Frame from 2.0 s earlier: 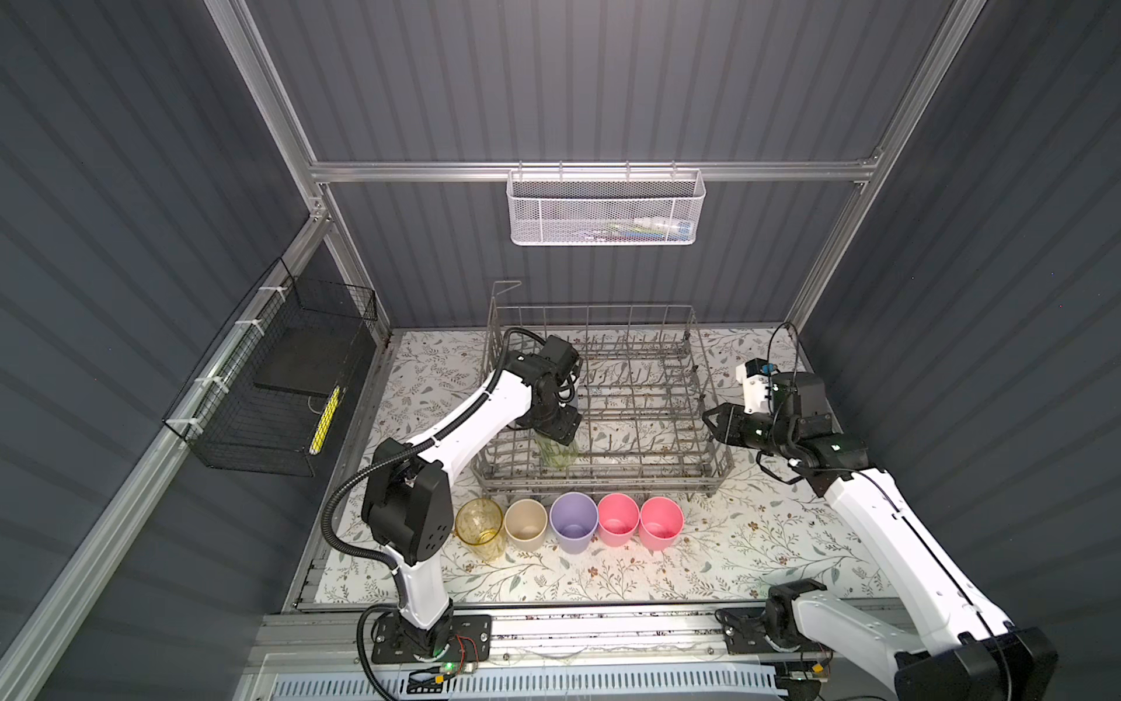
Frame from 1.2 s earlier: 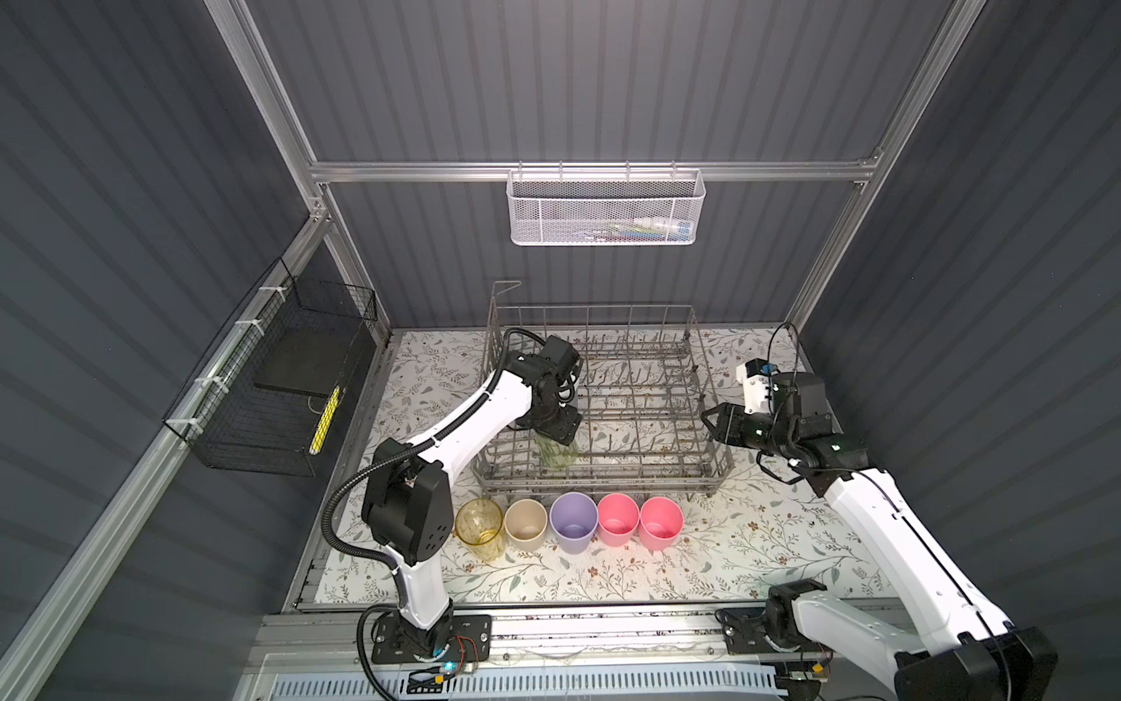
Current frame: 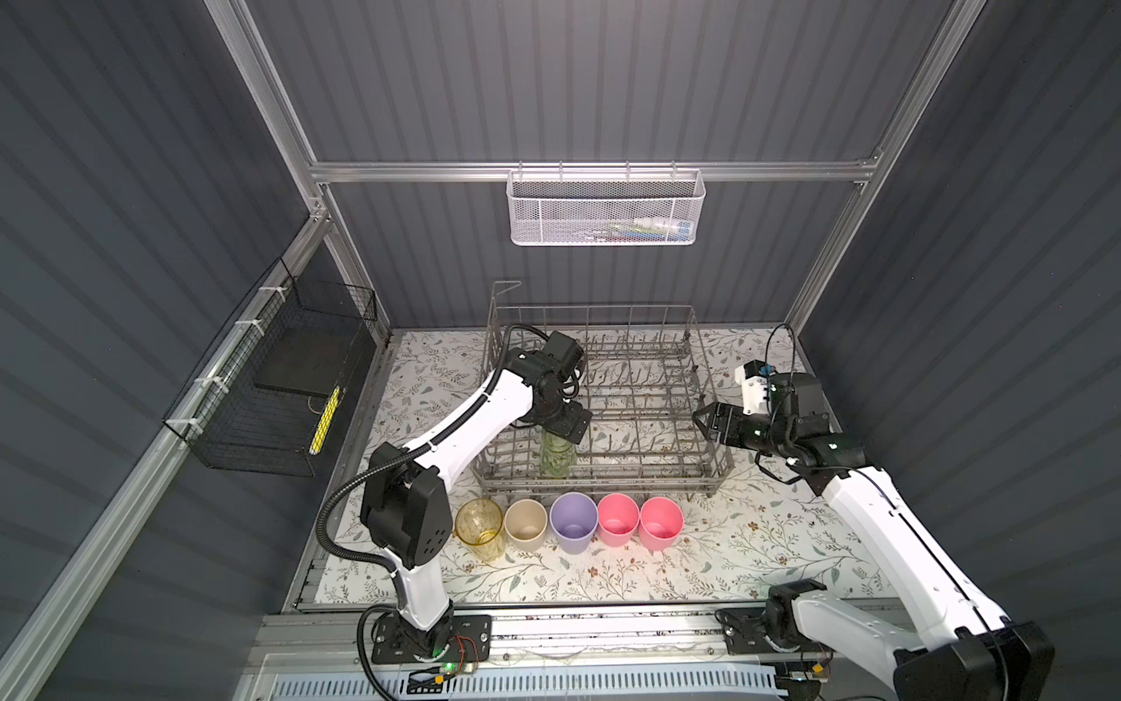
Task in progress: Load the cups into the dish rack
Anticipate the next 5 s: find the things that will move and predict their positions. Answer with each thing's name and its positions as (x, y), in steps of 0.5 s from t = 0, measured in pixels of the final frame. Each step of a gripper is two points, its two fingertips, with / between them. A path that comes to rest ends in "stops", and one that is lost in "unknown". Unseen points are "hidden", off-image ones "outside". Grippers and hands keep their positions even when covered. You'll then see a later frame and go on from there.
pink cup: (660, 522) (660, 522) (660, 522) (660, 522) (660, 522) (660, 522) hidden hidden hidden (682, 461) (669, 435)
robot's left gripper: (543, 420)/(581, 436) (531, 380)/(576, 396) (538, 366)/(584, 377) (542, 365)/(588, 375) (543, 363)/(589, 374) (545, 364)/(591, 374) (545, 368)/(590, 378) (545, 370)/(590, 381) (545, 370)/(590, 382) (543, 362)/(586, 374) (570, 369)/(608, 386)
robot's right gripper: (695, 414)/(725, 419) (694, 412)/(731, 417) (681, 449)/(713, 439) (674, 498)/(697, 490) (651, 539)/(670, 526) (645, 537)/(658, 524) (642, 540)/(652, 528) (645, 536)/(647, 534) (650, 514)/(651, 513) (686, 465)/(687, 465) (671, 434)/(672, 434)

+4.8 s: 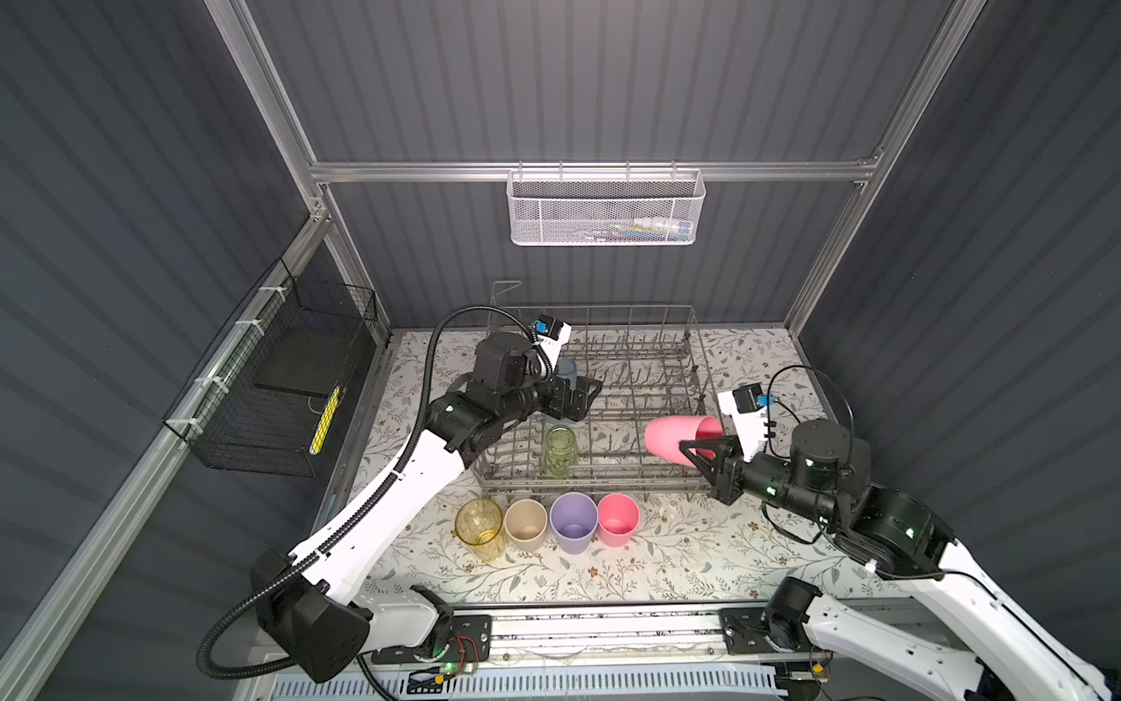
pink cup: (683, 440) (641, 424) (630, 410) (620, 399) (617, 396) (617, 396) (617, 396) (616, 392) (613, 382) stops
robot's left gripper: (560, 370)/(601, 386) (570, 367)/(599, 379) (589, 373)/(607, 391) (599, 381)/(609, 400) (603, 387)/(612, 405) (607, 391)/(616, 407) (607, 391)/(616, 405) (608, 392)/(615, 404) (603, 389)/(613, 402) (592, 365)/(611, 377) (591, 369)/(618, 379)
robot's right gripper: (680, 444)/(681, 443) (654, 423)/(655, 423) (647, 407)/(647, 407) (642, 399)/(641, 399) (639, 396)/(638, 396) (639, 396)/(639, 396) (637, 396)/(637, 396) (638, 397)/(637, 397) (667, 400)/(667, 399) (720, 402)/(728, 404) (730, 411)/(739, 414)

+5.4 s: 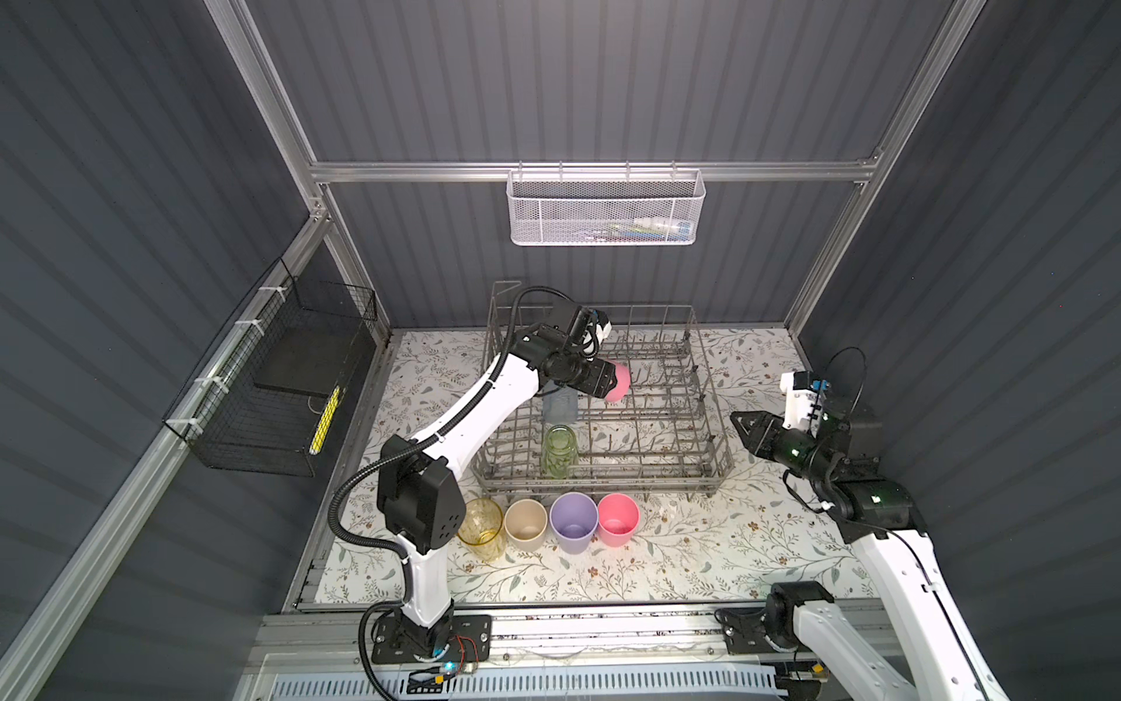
pink cup: (611, 380) (613, 384) (615, 389) (615, 396) stops
robot's left gripper: (587, 374)/(615, 384) (587, 377)/(615, 388) (595, 380)/(622, 391) (597, 387)/(623, 399) (599, 391)/(624, 405) (599, 390)/(624, 403) (596, 392)/(625, 408) (596, 392)/(631, 410) (599, 353)/(639, 372) (588, 344)/(632, 362) (570, 342)/(617, 359)
robot's right gripper: (733, 414)/(742, 416) (733, 417)/(742, 420) (731, 417)/(741, 420) (730, 418)/(739, 421) (728, 420)/(737, 423) (727, 422)/(735, 424) (726, 423)/(735, 426) (725, 423)/(733, 426) (725, 423)/(733, 426) (687, 450)/(694, 446) (636, 512)/(642, 503)

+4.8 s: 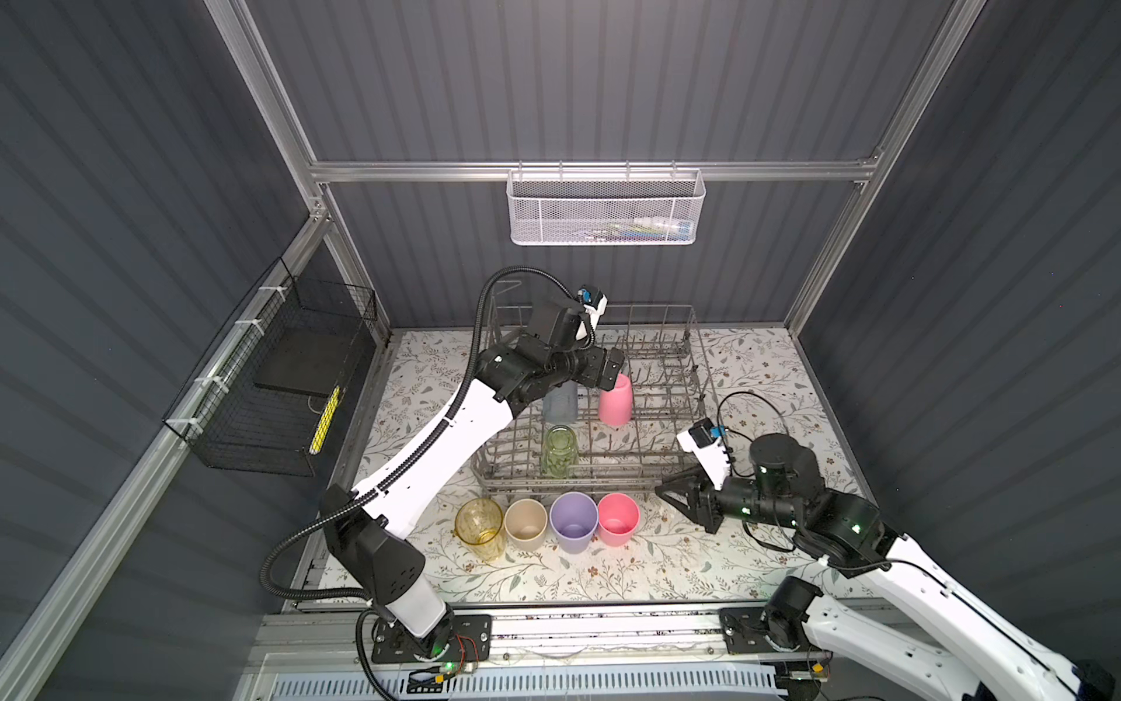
pink cup: (617, 519) (617, 519) (617, 519) (617, 519) (615, 519) (616, 517) (624, 513) (652, 478) (657, 437) (640, 409) (638, 392)
robot's left gripper: (577, 343)/(623, 360) (561, 346)/(609, 361) (552, 352)/(600, 366) (553, 354)/(601, 368) (553, 354)/(601, 369) (556, 356)/(603, 373) (567, 357)/(612, 375) (574, 353)/(618, 371) (599, 355)/(633, 371) (621, 359)/(636, 377) (625, 369)/(637, 388)
robot's right gripper: (655, 488)/(661, 480) (621, 534)/(627, 522) (613, 540)/(619, 528) (608, 533)/(614, 522) (606, 533)/(611, 522) (608, 533)/(610, 529) (612, 534)/(613, 533) (654, 486)/(654, 485) (663, 447)/(663, 446) (664, 411)/(664, 411) (660, 393)/(660, 393)

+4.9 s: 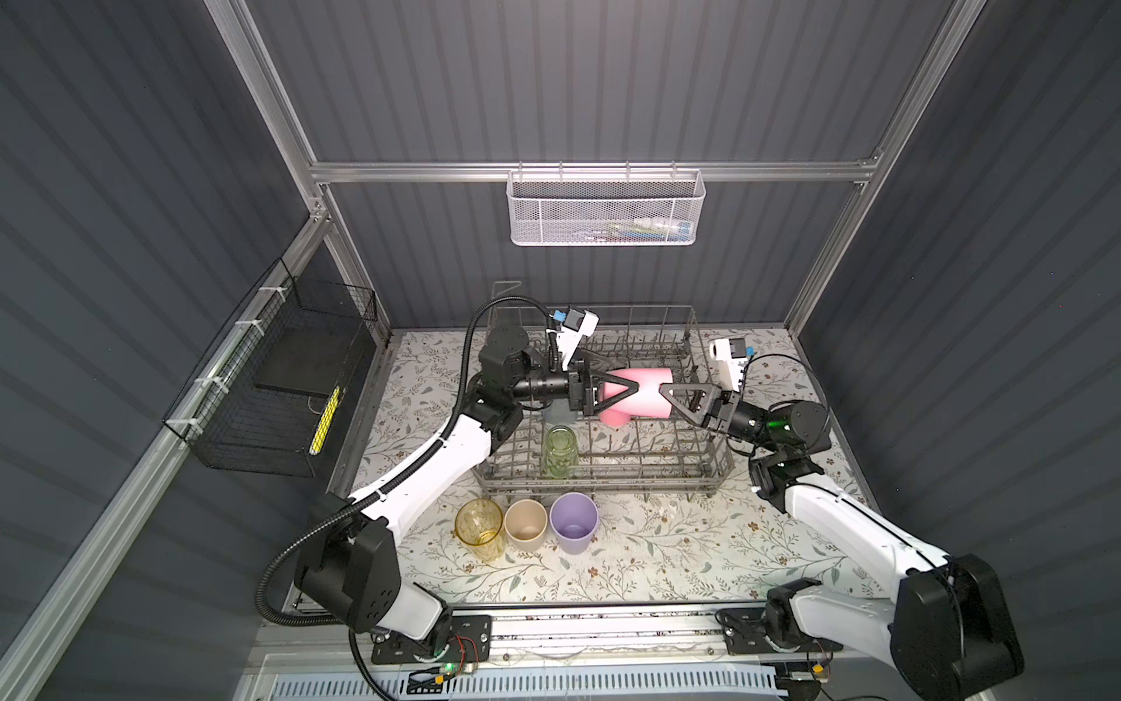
pink cup: (638, 393) (638, 390) (638, 391) (637, 393) (636, 393) (632, 392) (628, 391) (622, 398) (615, 409) (615, 420) (618, 431)
robot's left gripper: (624, 367)/(636, 386) (633, 385)/(645, 402) (632, 383)/(646, 401) (633, 381)/(646, 398) (635, 382)/(645, 396) (634, 381)/(644, 395) (625, 380)/(638, 397) (604, 384)/(627, 399) (600, 398)/(625, 414) (600, 408)/(626, 424) (603, 418)/(628, 436)
robot's right gripper: (660, 394)/(660, 394) (661, 391)/(660, 391) (661, 393)/(661, 393) (660, 396)/(660, 396) (658, 396)/(658, 396) (667, 394)/(665, 394) (699, 392)/(700, 391) (721, 407)/(725, 408) stops

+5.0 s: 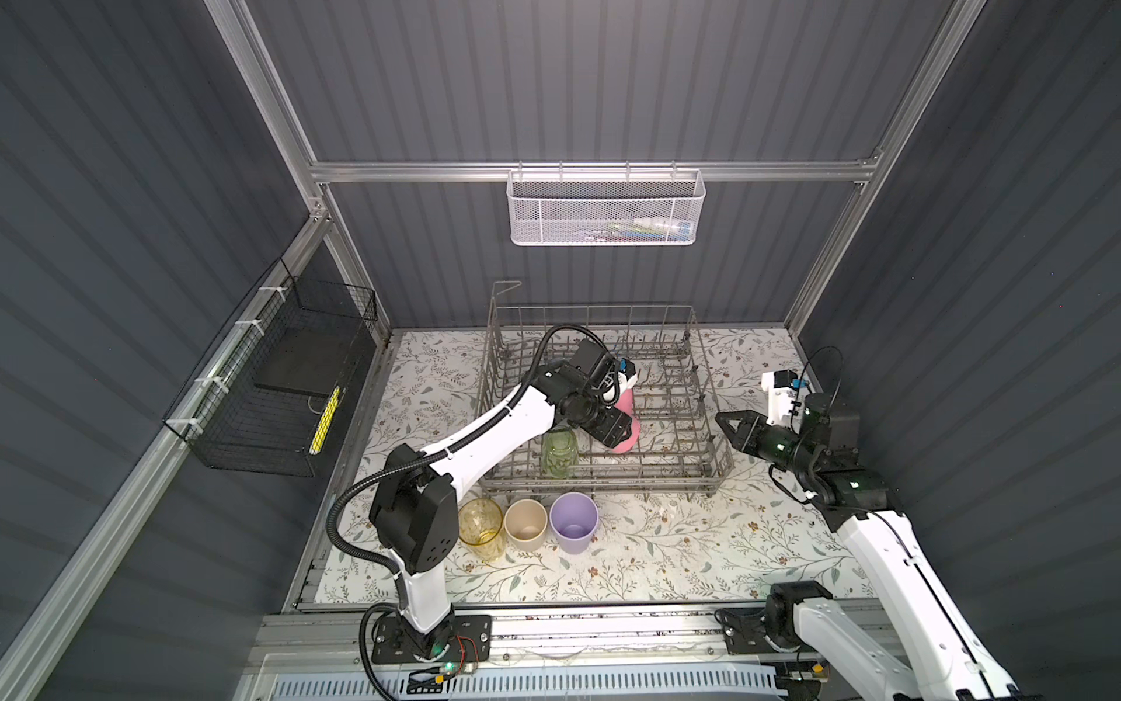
robot's left gripper: (603, 418)/(629, 436) (602, 422)/(626, 441) (605, 427)/(629, 447) (608, 424)/(632, 445) (605, 425)/(631, 450) (600, 424)/(630, 453) (597, 379)/(632, 407) (554, 427)/(591, 449) (534, 480)/(568, 498) (565, 509)/(594, 534) (580, 513)/(603, 534)

